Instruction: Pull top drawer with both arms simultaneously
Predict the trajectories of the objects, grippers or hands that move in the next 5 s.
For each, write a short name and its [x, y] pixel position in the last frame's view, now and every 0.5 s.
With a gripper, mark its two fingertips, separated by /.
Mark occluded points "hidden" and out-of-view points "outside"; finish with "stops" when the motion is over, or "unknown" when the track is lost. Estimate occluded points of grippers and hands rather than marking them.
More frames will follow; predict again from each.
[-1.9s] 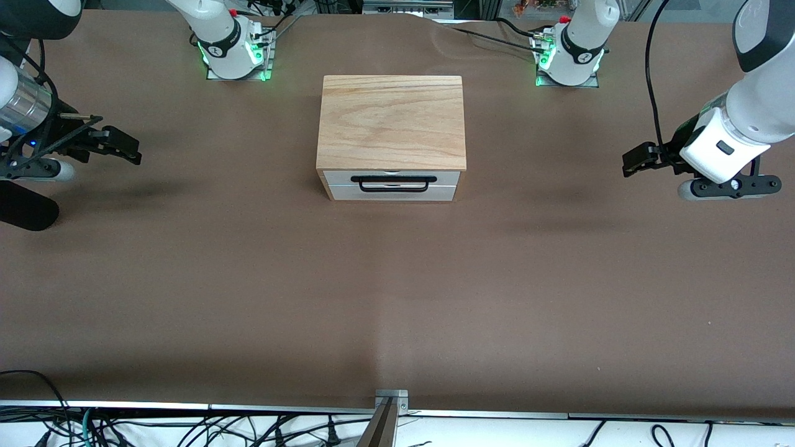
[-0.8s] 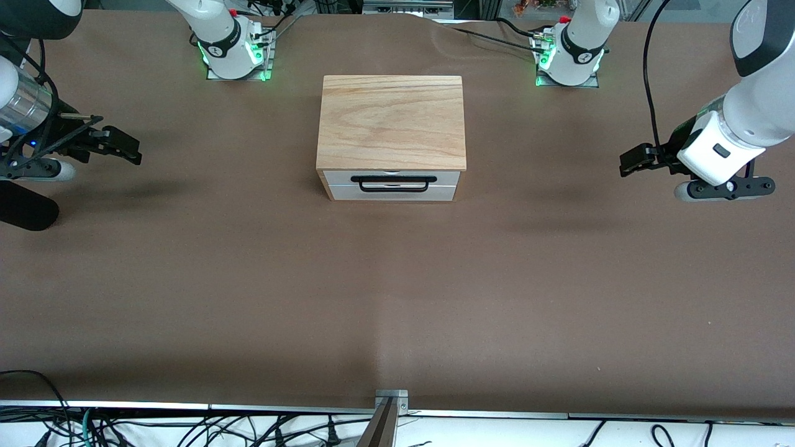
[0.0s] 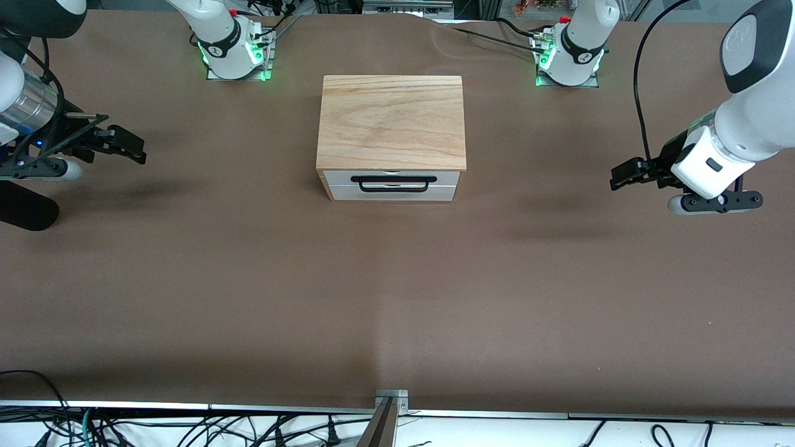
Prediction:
robot's left gripper: [613, 185]/[656, 183] [573, 206]/[607, 207] [526, 216]/[546, 223] [497, 205]/[505, 220] [475, 199]/[472, 215] [446, 195]/[442, 207] [432, 191]/[430, 198] [425, 185]/[425, 192] [423, 181]/[423, 188] stops
robot's right gripper: [94, 159]/[141, 160] [96, 159]/[143, 159] [126, 157]/[169, 155] [218, 171]/[245, 168] [279, 200]/[291, 193] [343, 211]/[350, 200] [356, 199]/[358, 185] [365, 190]/[365, 179] [370, 186]/[370, 182] stops

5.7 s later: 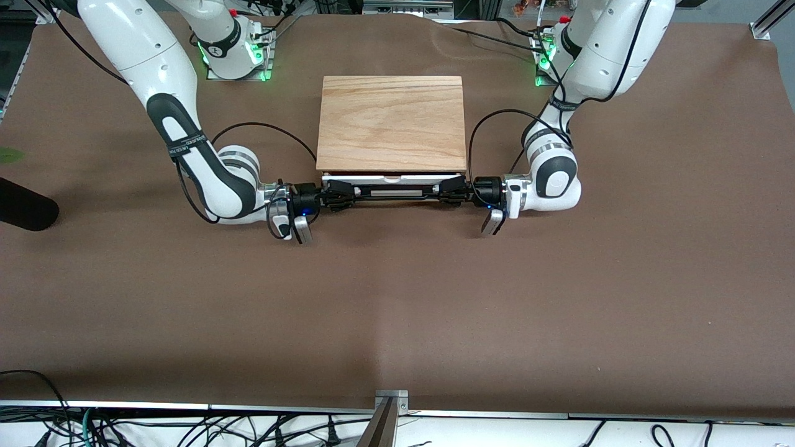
white-fronted wooden drawer with black handle: [393, 149] [393, 161] [393, 174] [393, 186] [393, 194] stops
robot's left gripper: [422, 191]/[422, 194] [423, 203]/[422, 206] [424, 218]/[423, 221] [425, 231]/[424, 233] [426, 240]/[425, 242] [427, 245]/[426, 246] [436, 256]/[435, 258] [461, 263]/[457, 268] [475, 247]/[478, 250] [523, 218]/[543, 221] [575, 165]/[611, 172]
robot's right gripper: [370, 194]/[370, 191] [370, 206]/[371, 203] [371, 221]/[371, 219] [371, 234]/[371, 232] [372, 244]/[372, 241] [354, 268]/[352, 259] [342, 264]/[341, 254] [297, 254]/[310, 241] [213, 231]/[244, 214] [111, 198]/[156, 184] [63, 153]/[111, 148]

